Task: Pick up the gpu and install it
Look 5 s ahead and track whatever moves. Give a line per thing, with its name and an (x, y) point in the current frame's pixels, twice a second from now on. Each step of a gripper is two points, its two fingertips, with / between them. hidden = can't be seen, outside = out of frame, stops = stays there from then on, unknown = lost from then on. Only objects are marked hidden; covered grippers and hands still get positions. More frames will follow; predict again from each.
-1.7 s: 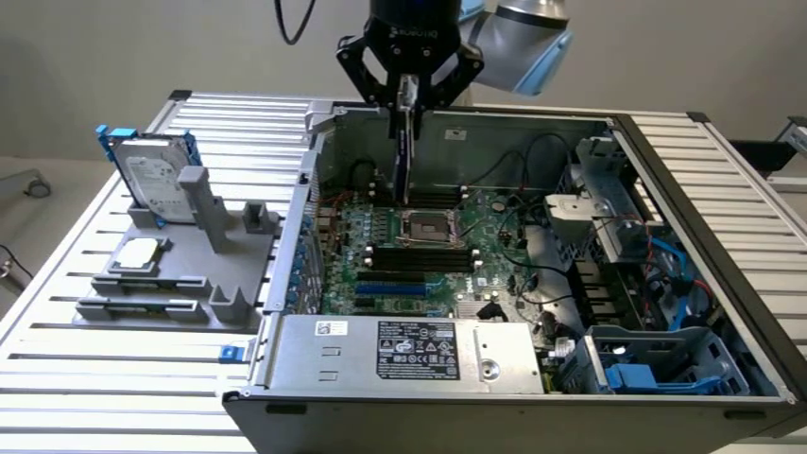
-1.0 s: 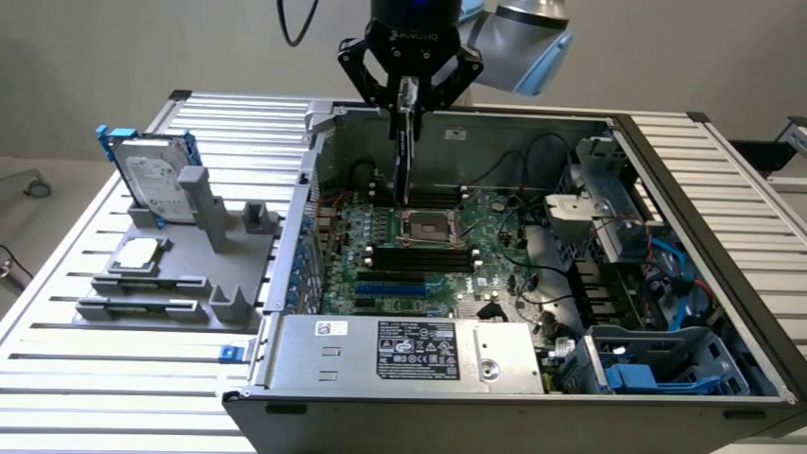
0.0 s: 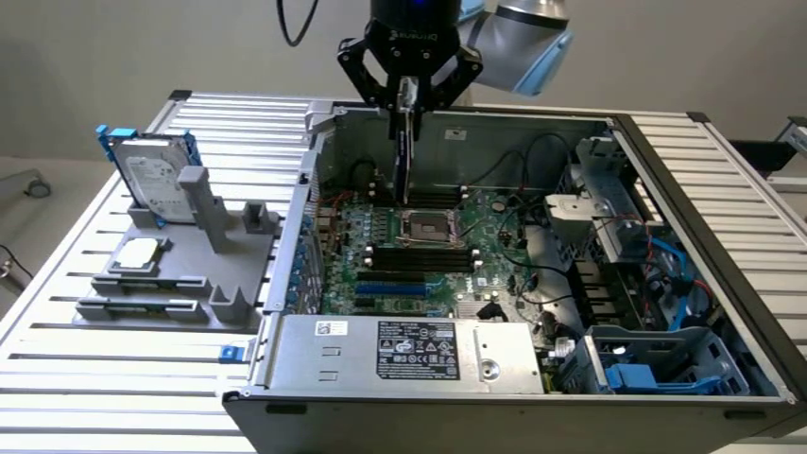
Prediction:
graphics card with black cooler: (403, 150) (414, 151) (420, 152) stops
gripper: (411, 134)/(393, 133) (419, 135)/(401, 134) (425, 136)/(407, 136) (425, 137)/(408, 138) (424, 139)/(407, 141) (422, 141)/(406, 143) (421, 142)/(406, 145) (421, 142)/(406, 147) stops

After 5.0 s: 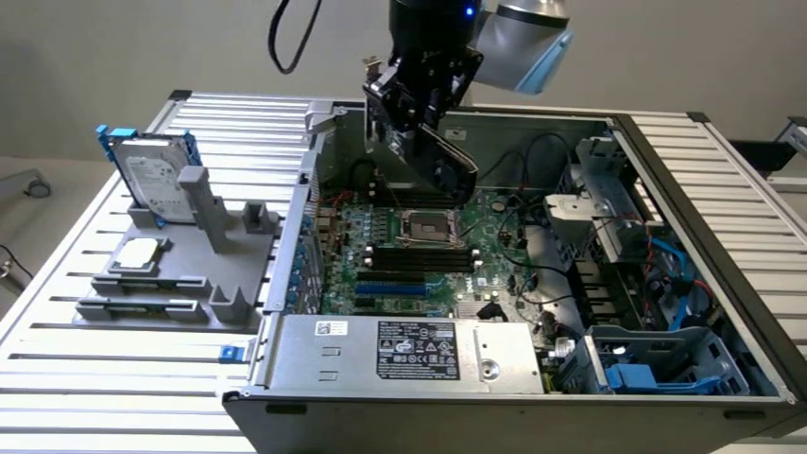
gripper: (423, 143)/(411, 150) (424, 143)/(413, 151) (425, 143)/(415, 151) (427, 142)/(419, 151) (430, 142)/(423, 151) (433, 141)/(427, 151) (434, 140)/(429, 150) (431, 140)/(428, 151) (427, 141)/(425, 152) (421, 143)/(420, 154) (416, 147)/(416, 158)

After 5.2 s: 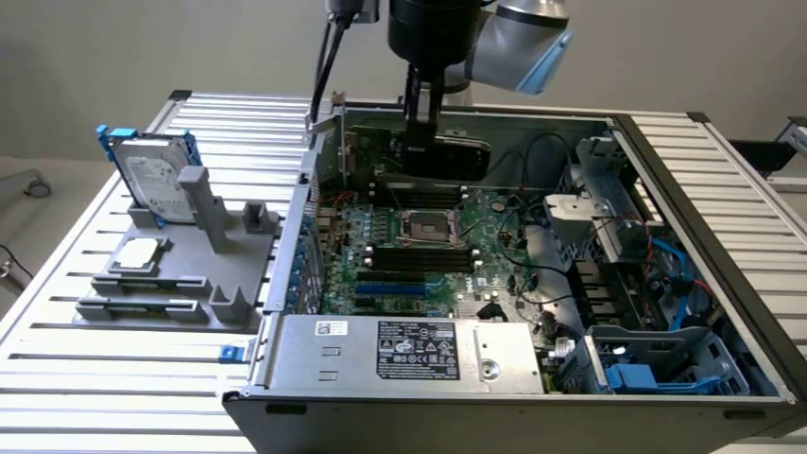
graphics card with black cooler: (416, 151) (415, 156) (414, 163) (413, 173) (412, 183) (410, 192) (408, 199) (406, 207) (404, 214) (402, 221) (400, 228)
gripper: (415, 149)/(414, 160) (414, 153)/(414, 164) (413, 158)/(413, 170) (413, 168)/(413, 180) (412, 180)/(413, 192) (408, 190)/(408, 202) (407, 197)/(407, 210) (406, 203)/(406, 216) (402, 209)/(401, 221) (398, 215)/(397, 228) (397, 223)/(397, 236)

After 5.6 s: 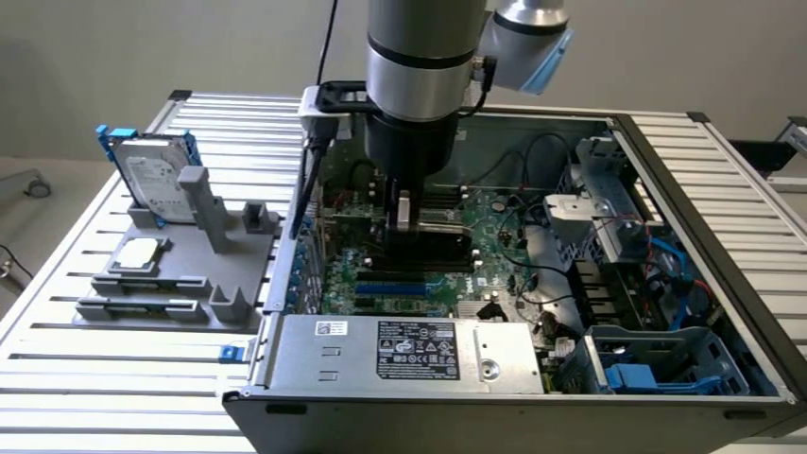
graphics card with black cooler: (397, 237) (396, 241) (394, 245) (393, 249) (391, 253) (390, 255) (389, 258) (388, 261) stops
gripper: (397, 231)/(397, 245) (396, 237)/(396, 251) (393, 241)/(393, 255) (392, 245)/(391, 259) (391, 249)/(390, 262) (390, 251)/(389, 265) (389, 254)/(389, 267) stops

